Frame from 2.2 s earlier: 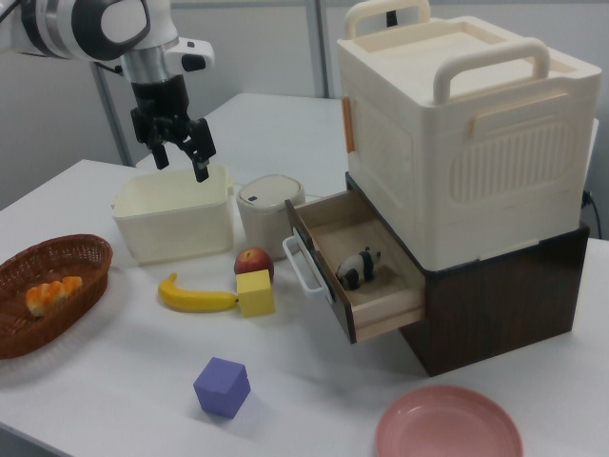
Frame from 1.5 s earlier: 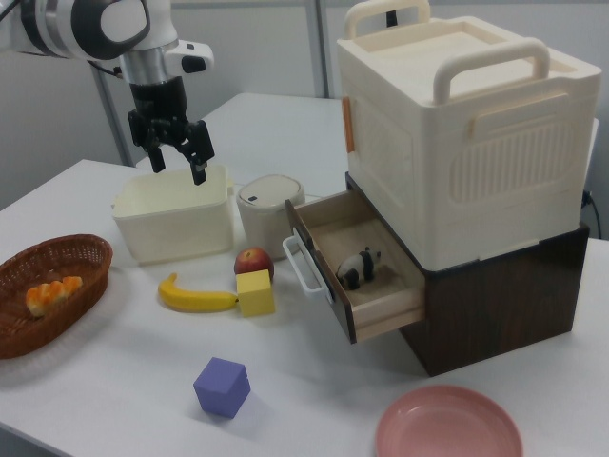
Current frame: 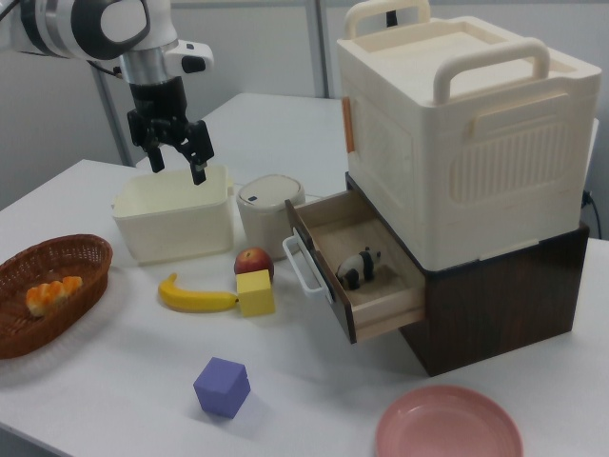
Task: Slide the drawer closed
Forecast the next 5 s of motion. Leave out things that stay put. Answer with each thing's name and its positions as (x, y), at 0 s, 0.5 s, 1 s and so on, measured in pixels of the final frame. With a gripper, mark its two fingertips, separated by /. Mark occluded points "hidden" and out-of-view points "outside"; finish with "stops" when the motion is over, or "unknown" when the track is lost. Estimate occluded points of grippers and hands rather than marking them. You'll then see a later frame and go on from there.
wooden drawer with white handle: (356, 261) (356, 261) (356, 261) (356, 261) (356, 261) (356, 261) (356, 261) (356, 261) (359, 260) (363, 259) (369, 257)
toy panda: (358, 268) (358, 268) (358, 268) (358, 268) (358, 268) (358, 268) (358, 268) (358, 268) (361, 268) (365, 267) (370, 265)
gripper: (199, 182)/(160, 172) (198, 183)/(160, 173) (197, 186)/(159, 175) (182, 189)/(177, 188) (180, 189)/(179, 189) (181, 207)/(181, 207) (239, 240)/(239, 239) (261, 264)/(261, 264) (280, 274)/(280, 274) (288, 276)/(288, 276) (302, 275)/(301, 275)

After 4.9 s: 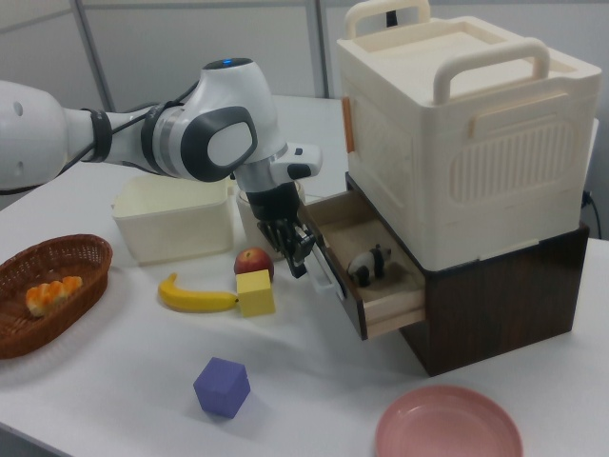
wooden drawer with white handle: (366, 258) (379, 254) (391, 251) (403, 247) (414, 244) (422, 242) (427, 240) stops
toy panda: (368, 266) (380, 262) (390, 259) hidden hidden hidden hidden hidden hidden hidden hidden
gripper: (301, 275)/(300, 275) (306, 277)/(305, 277) (326, 275)/(325, 275) (336, 269)/(336, 269) (352, 268)/(352, 268) (361, 268)/(361, 268) (366, 266)/(366, 266) (365, 265)/(364, 265) (296, 240)/(296, 239) (226, 188)/(226, 188) (213, 173)/(192, 168)

